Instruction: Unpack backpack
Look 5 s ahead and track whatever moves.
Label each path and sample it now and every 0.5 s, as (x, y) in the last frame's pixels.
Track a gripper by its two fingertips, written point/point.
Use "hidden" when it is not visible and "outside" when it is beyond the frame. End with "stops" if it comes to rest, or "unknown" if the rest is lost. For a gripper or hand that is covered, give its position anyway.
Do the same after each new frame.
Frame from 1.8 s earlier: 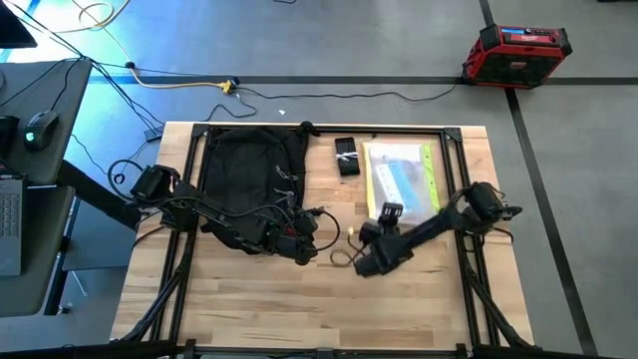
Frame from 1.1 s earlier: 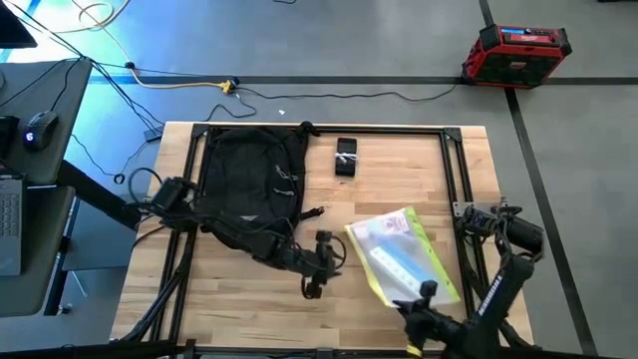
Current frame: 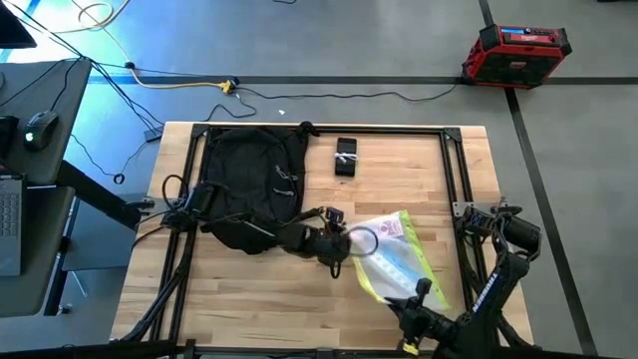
clear zipper pouch with yellow-green trim: (397, 261) (373, 244) (360, 235) (362, 235) (363, 233) (366, 231) (368, 229) (364, 217) (364, 215) (364, 215) (366, 208)
pink eraser: hidden hidden hidden (333, 257) (335, 257) (342, 260) (345, 259) (348, 246) (348, 244) (348, 244) (351, 237)
small light blue sharpener: hidden hidden hidden (324, 244) (326, 245) (330, 250) (333, 249) (334, 239) (334, 237) (334, 237) (337, 230)
robot's left gripper: (344, 229)/(344, 230) (317, 241)/(317, 241) (319, 258)/(320, 260) (321, 255)/(321, 263) (320, 256)/(320, 262) (327, 272)/(327, 272) (330, 267)/(330, 267) (328, 272)/(328, 272) (329, 268)/(327, 276) (334, 254)/(330, 262) (343, 247)/(341, 252)
robot's right gripper: (384, 297)/(384, 297) (396, 249)/(396, 249) (401, 246)/(401, 245) (399, 249)/(405, 242) (398, 240)/(406, 233) (373, 264)/(380, 254) (366, 265)/(370, 254) (370, 244)/(375, 235) (372, 252)/(378, 243) stops

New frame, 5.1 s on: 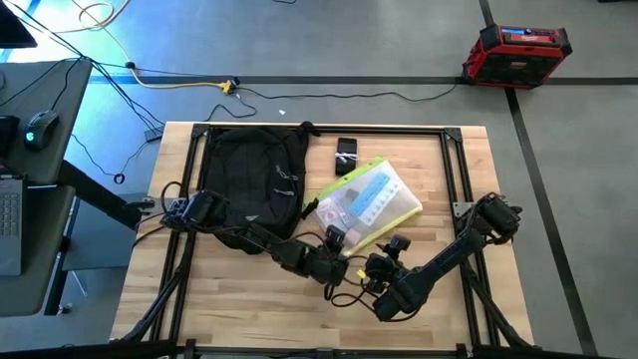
robot's left gripper: (342, 247)/(341, 250) (336, 239)/(336, 239) (335, 236)/(335, 236) (335, 235)/(335, 235) (335, 235)/(335, 235) (335, 236)/(335, 236) (335, 236)/(335, 236) (335, 238)/(335, 238) stops
robot's right gripper: (371, 253)/(377, 243) (369, 253)/(376, 244) (367, 243)/(373, 237) (347, 259)/(353, 247) (340, 264)/(345, 252) (343, 261)/(347, 250) (339, 260)/(344, 248) (339, 254)/(343, 246) (348, 246)/(348, 246) (373, 238)/(373, 238) (379, 238)/(379, 238)

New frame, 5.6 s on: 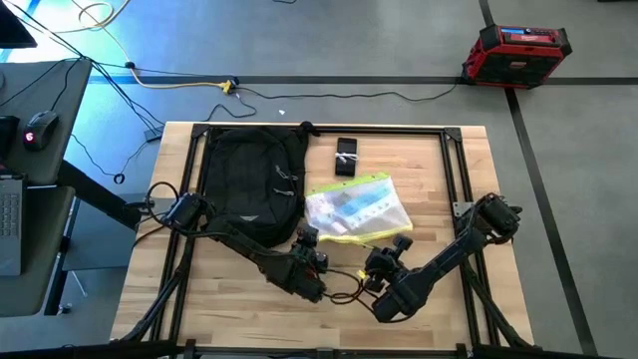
robot's left gripper: (317, 228)/(317, 228) (312, 229)/(312, 229) (311, 230)/(311, 230) (316, 236)/(316, 236) (321, 235)/(320, 241) (322, 235)/(322, 240) (321, 232)/(321, 239) (324, 225)/(324, 233) (327, 232)/(327, 241) stops
robot's right gripper: (375, 246)/(375, 246) (392, 240)/(392, 240) (419, 232)/(419, 232) (435, 232)/(435, 232) (412, 241)/(417, 237) (371, 250)/(376, 242) (359, 251)/(363, 243) (358, 254)/(362, 246) (354, 254)/(358, 246) (357, 259)/(364, 245) (356, 257)/(363, 242)

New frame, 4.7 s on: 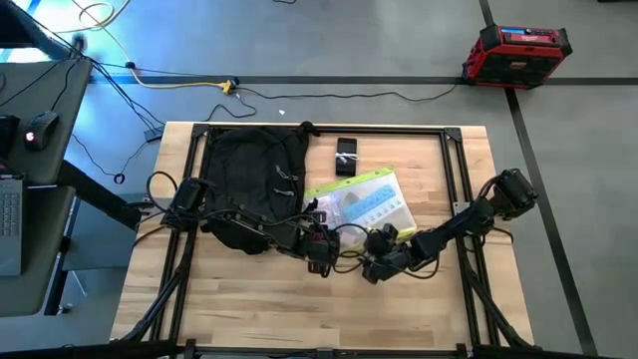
clear zipper pouch with yellow-green trim: (360, 211) (360, 211) (360, 211) (359, 211) (358, 211) (358, 210) (357, 206) (355, 204) (353, 203) stops
robot's left gripper: (327, 236)/(327, 244) (325, 236)/(325, 244) (326, 235)/(326, 240) (326, 235)/(326, 237) (325, 231)/(325, 231) (337, 247)/(337, 248) (332, 235)/(332, 239) (322, 224)/(322, 228) stops
robot's right gripper: (357, 258)/(365, 242) (350, 263)/(355, 246) (359, 261)/(366, 246) (360, 253)/(369, 237) (361, 255)/(369, 240) (350, 244)/(357, 228) (339, 244)/(344, 227) (335, 239)/(341, 220) (330, 227)/(338, 209) (328, 231)/(335, 213) (326, 236)/(332, 218)

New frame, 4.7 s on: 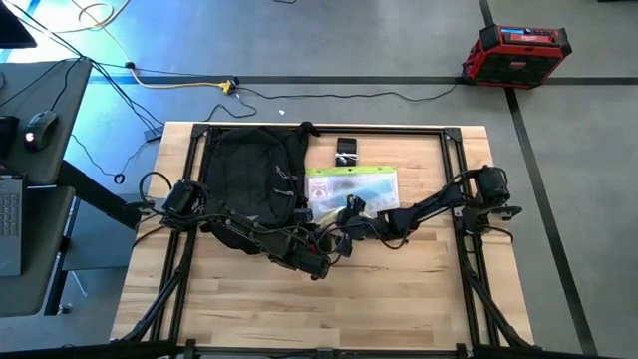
robot's left gripper: (319, 224)/(320, 228) (319, 225)/(320, 228) (317, 225)/(318, 229) (312, 222)/(312, 225) (314, 228)/(314, 232) (317, 229)/(318, 232) (318, 228)/(319, 232) (318, 214)/(318, 217) (325, 221)/(325, 221) (325, 235)/(325, 235) (314, 240)/(314, 240)
robot's right gripper: (328, 234)/(334, 215) (325, 236)/(331, 219) (327, 236)/(330, 227) (343, 255)/(344, 244) (400, 172)/(410, 169) (409, 156)/(419, 156) (396, 150)/(417, 146) (367, 183)/(383, 172) (349, 250)/(353, 230) (327, 245)/(328, 225) (316, 232)/(317, 217)

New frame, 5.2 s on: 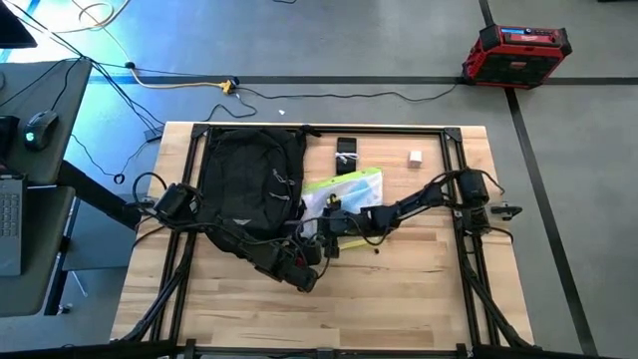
robot's right gripper: (312, 236)/(313, 221) (306, 242)/(306, 223) (301, 245)/(302, 227) (309, 244)/(309, 238) (337, 259)/(337, 252) (339, 236)/(341, 230) (396, 178)/(401, 175) (428, 164)/(434, 163) (408, 172)/(423, 164) (355, 258)/(359, 244) (346, 253)/(352, 241)

